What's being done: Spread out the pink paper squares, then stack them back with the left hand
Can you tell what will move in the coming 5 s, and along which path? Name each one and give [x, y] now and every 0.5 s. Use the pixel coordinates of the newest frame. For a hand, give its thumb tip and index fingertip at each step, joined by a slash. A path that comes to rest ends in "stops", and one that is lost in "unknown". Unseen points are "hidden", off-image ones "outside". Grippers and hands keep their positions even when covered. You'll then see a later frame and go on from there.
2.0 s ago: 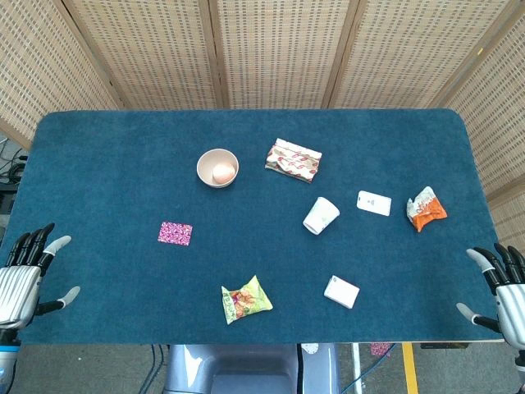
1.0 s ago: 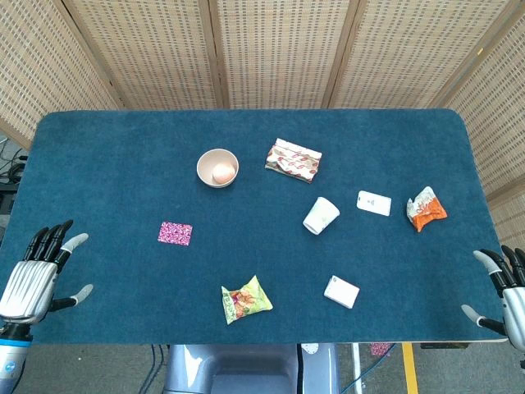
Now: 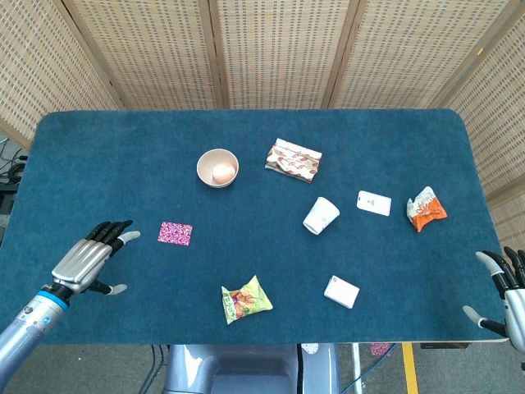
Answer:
pink patterned paper square: [175, 234] [175, 234] [175, 234] [175, 234] [177, 235] [183, 237] [187, 240] stops
pink patterned paper square: [175, 234] [175, 234] [175, 234] [175, 234] [179, 235] [187, 237] [197, 245] [203, 248] [203, 248] [203, 249] [207, 255]
left robot hand: [126, 286]/[139, 233] [152, 277]/[156, 235] [169, 267]/[167, 235] [180, 261]/[177, 235] [190, 262]/[187, 237] [199, 266]/[196, 241] [208, 278]/[207, 250] [214, 290]/[215, 260] [215, 288]/[216, 257] [218, 285]/[217, 254] [220, 295]/[221, 263]
right robot hand: [464, 307]/[477, 253] [467, 308]/[480, 254] [468, 308]/[481, 254] [468, 308]/[482, 255] [470, 309]/[484, 255] [471, 309]/[487, 256] [474, 310]/[490, 256] [475, 310]/[492, 257] [476, 311]/[493, 259] stops

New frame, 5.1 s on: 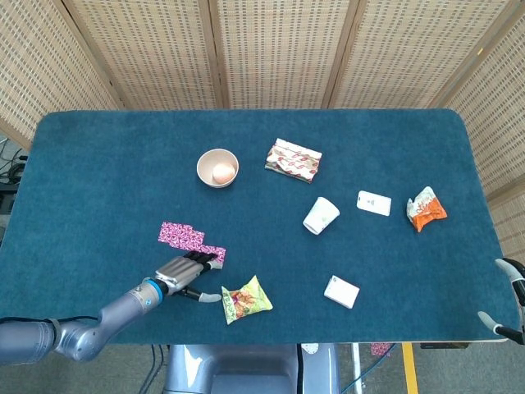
pink patterned paper square: [187, 240] [187, 240] [187, 240] [187, 240] [181, 249] [173, 254] [172, 254] [171, 254] [163, 257] stops
pink patterned paper square: [208, 257] [211, 263] [211, 263] [211, 263] [208, 269] [199, 276] stops
left robot hand: [221, 297]/[221, 266] [220, 305]/[222, 272] [207, 285]/[206, 253] [206, 285]/[205, 254] [199, 296]/[199, 263] [188, 304]/[188, 271] [184, 300]/[184, 266] [181, 300]/[181, 268] [174, 300]/[174, 268] [166, 276]/[167, 240] [158, 254]/[161, 219]

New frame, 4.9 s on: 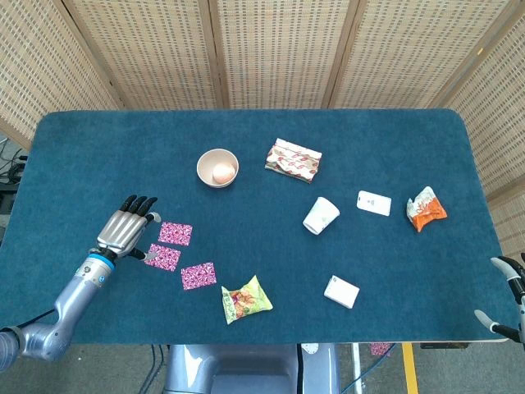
left robot hand: [157, 255]/[159, 220] [164, 248]/[167, 216] [172, 246]/[178, 217] [177, 247]/[184, 218] [177, 247]/[183, 220] [178, 248]/[182, 222] stops
right robot hand: [476, 311]/[491, 259] [476, 311]/[492, 259] [477, 310]/[494, 259] [480, 311]/[498, 260] [482, 312]/[500, 260] stops

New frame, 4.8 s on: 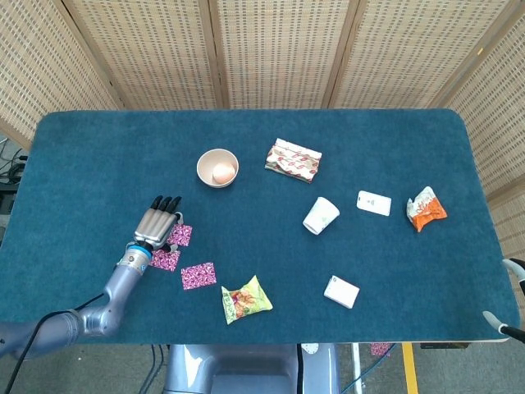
pink patterned paper square: [175, 234] [171, 234] [173, 239] [174, 248] [177, 258] [179, 263] [187, 268] [193, 272] stops
left robot hand: [176, 246]/[180, 223] [172, 245]/[176, 223] [173, 252]/[178, 228] [173, 261]/[179, 237] [175, 270]/[181, 246] [178, 275]/[183, 251] [187, 281]/[191, 256] [194, 284]/[198, 259] stops

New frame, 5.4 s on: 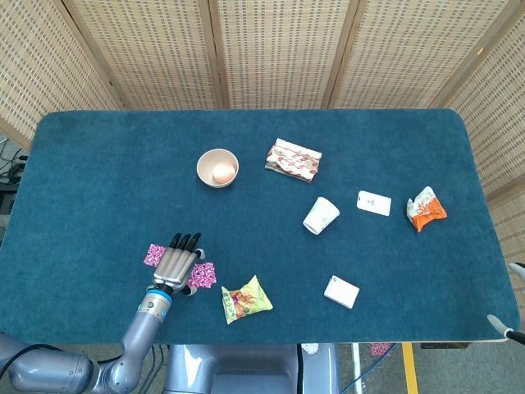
left robot hand: [195, 290]/[203, 258] [180, 279]/[188, 247] [168, 276]/[176, 247] [164, 273]/[172, 244] [165, 271]/[172, 243] stops

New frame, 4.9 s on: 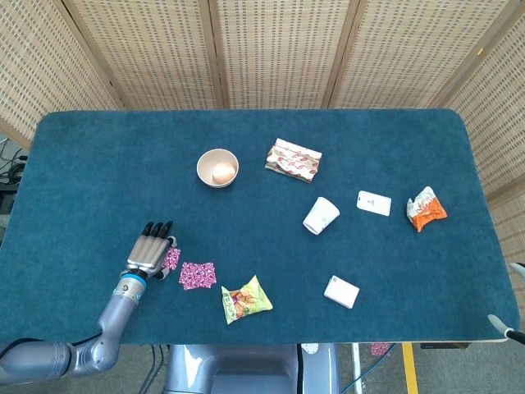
pink patterned paper square: [163, 257] [164, 256] [165, 257] [169, 259] [180, 265] [194, 272] [198, 273] stops
left robot hand: [168, 270]/[174, 245] [169, 269]/[174, 247] [170, 270]/[175, 247] [174, 270]/[178, 250] [183, 277]/[188, 255] [196, 284]/[202, 262] [201, 286]/[206, 262] [200, 286]/[210, 257] [180, 281]/[188, 245] [148, 271]/[151, 230] [108, 287]/[105, 243]
right robot hand: [489, 315]/[511, 264] [489, 315]/[512, 263] [490, 314]/[512, 263] [488, 314]/[510, 263] [488, 315]/[511, 263] [489, 315]/[512, 264] [491, 316]/[514, 265] [492, 316]/[515, 265] [490, 315]/[513, 263] [486, 312]/[507, 261] [480, 313]/[498, 261]

